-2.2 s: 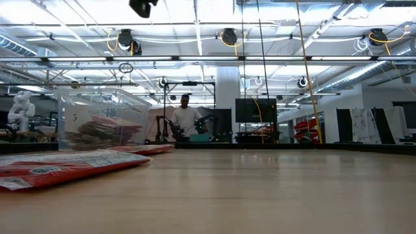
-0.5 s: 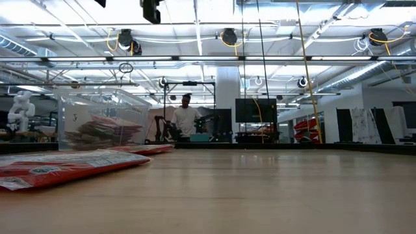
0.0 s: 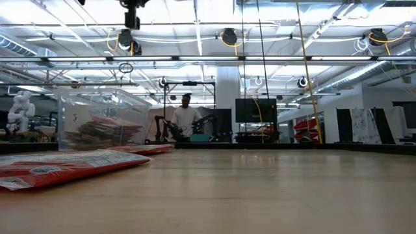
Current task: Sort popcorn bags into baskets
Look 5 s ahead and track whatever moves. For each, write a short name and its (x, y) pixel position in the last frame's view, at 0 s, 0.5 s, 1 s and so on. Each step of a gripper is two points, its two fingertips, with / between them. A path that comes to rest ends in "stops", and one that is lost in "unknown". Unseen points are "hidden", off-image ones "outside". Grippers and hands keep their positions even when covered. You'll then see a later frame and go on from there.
red popcorn bag: hidden (161, 14) (148, 42) (125, 67) (114, 80) (111, 86) (108, 91) (99, 100) (102, 103) (112, 105) (114, 115)
robot's left gripper: outside (157, 12)/(157, 11) (145, 37)/(145, 35) (125, 59)/(126, 58) (115, 78)/(116, 78) (109, 96)/(110, 96) (112, 83)/(113, 82) (98, 100)/(99, 99) (108, 91)/(109, 91) (112, 98)/(114, 98) (103, 101)/(112, 99)
robot's right gripper: outside outside/(243, 3) (240, 18)/(249, 32) (240, 19)/(248, 33) (239, 20)/(248, 34) (239, 21)/(248, 35) (239, 23)/(248, 36) (237, 27)/(246, 40) stops

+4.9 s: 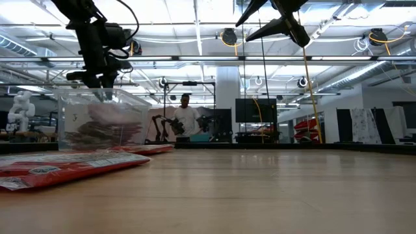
red popcorn bag: (138, 150) (138, 150) (138, 150) (138, 150) (138, 150) (138, 150) (149, 150) (173, 153) (177, 153) (177, 153) (194, 153)
robot's left gripper: (104, 101)/(111, 100) (107, 94)/(117, 88) (116, 54)/(120, 45) (105, 67)/(110, 60) (135, 106)/(143, 100) (152, 129)/(160, 126) (152, 151)/(160, 150) (166, 112)/(170, 108) (152, 113)/(153, 113) (148, 152)/(148, 152) (152, 159)/(153, 159)
robot's right gripper: (238, 28)/(246, 40) (238, 28)/(246, 40) (241, 39)/(251, 51) (255, 62)/(265, 75) (282, 56)/(291, 74) (310, 40)/(317, 63) (327, 32)/(332, 58) (322, 37)/(326, 61) (267, 62)/(277, 77) (205, 107)/(212, 117) (232, 150)/(232, 151)

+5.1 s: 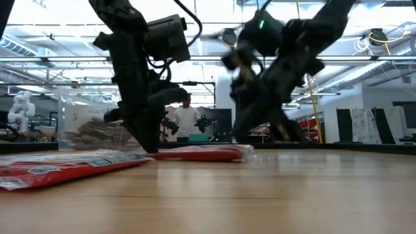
red popcorn bag: (197, 153) (197, 154) (199, 154) (210, 150) (220, 120) (233, 52) (233, 13) (224, 1) hidden hidden hidden
robot's left gripper: (155, 155)/(155, 155) (165, 126)/(168, 124) (163, 127)/(166, 126) (174, 157)/(177, 155) (180, 118)/(183, 115) (186, 39)/(189, 34) (203, 14)/outside (213, 4)/outside outside outside outside
robot's right gripper: (235, 140)/(235, 140) (234, 112)/(238, 117) (230, 139)/(246, 156) (225, 137)/(238, 156) (229, 117)/(231, 120) (239, 46)/(239, 48) (243, 0)/(244, 2) outside outside outside outside

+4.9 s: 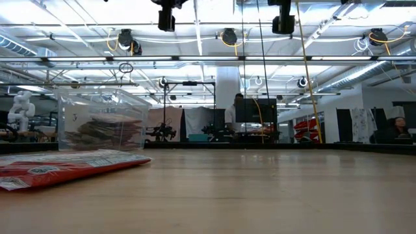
red popcorn bag: hidden hidden hidden hidden hidden hidden (198, 5) (158, 33) (137, 62) (123, 76) (116, 84)
robot's left gripper: outside outside outside outside outside outside (192, 4)/(192, 2) (157, 31)/(158, 29) (132, 61)/(133, 60) (120, 70)/(121, 69) (116, 78)/(117, 77)
robot's right gripper: outside outside outside outside outside outside outside/(239, 12) outside/(240, 13) (239, 9)/(242, 23) stops

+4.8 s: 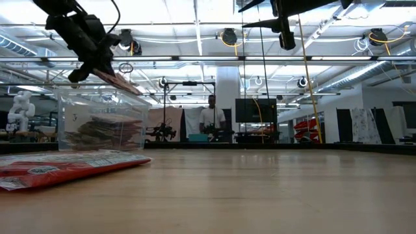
red popcorn bag: (118, 82) (114, 88) (113, 95) (114, 105) (114, 114) (114, 114) (114, 114) (114, 114) (114, 114) hidden hidden
red popcorn bag: (64, 168) (64, 168) (64, 168) (64, 168) (64, 168) (64, 168) (64, 168) (64, 168) (120, 169) (162, 169) (174, 170)
robot's left gripper: (115, 83)/(116, 81) (110, 74)/(111, 73) (110, 89)/(112, 88) (105, 92)/(110, 90) (105, 92)/(111, 88) (111, 58)/(116, 51) (79, 55)/(84, 43) (34, 112)/(38, 98) (54, 173)/(65, 164) (125, 126)/(135, 110) (162, 149)/(172, 135)
robot's right gripper: (239, 13)/(242, 26) (239, 14)/(242, 26) (239, 15)/(243, 28) (239, 15)/(243, 27) (239, 16)/(243, 28) (239, 14)/(243, 27) outside/(255, 15) outside/(278, 10) (271, 13)/(281, 34) (275, 52)/(287, 71) (244, 128)/(267, 154)

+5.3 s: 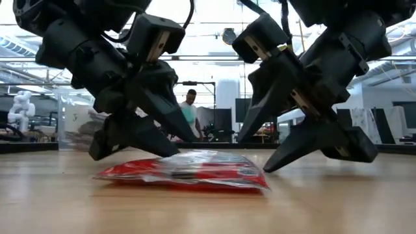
red popcorn bag: (187, 170) (217, 169) (217, 152) (218, 135) (231, 110) (265, 75) (255, 47) (245, 19) (239, 1) (239, 0) (234, 0)
robot's left gripper: (176, 158)/(188, 140) (180, 159)/(192, 140) (182, 158)/(194, 140) (182, 126)/(192, 101) (167, 37)/(172, 15) (163, 35)/(168, 17) (176, 14)/outside outside (177, 10)/outside outside outside
robot's right gripper: (244, 148)/(268, 173) (227, 144)/(247, 165) (222, 137)/(228, 145) (222, 125)/(222, 125) (237, 77)/(237, 77) (275, 53)/(275, 53) outside outside outside outside outside

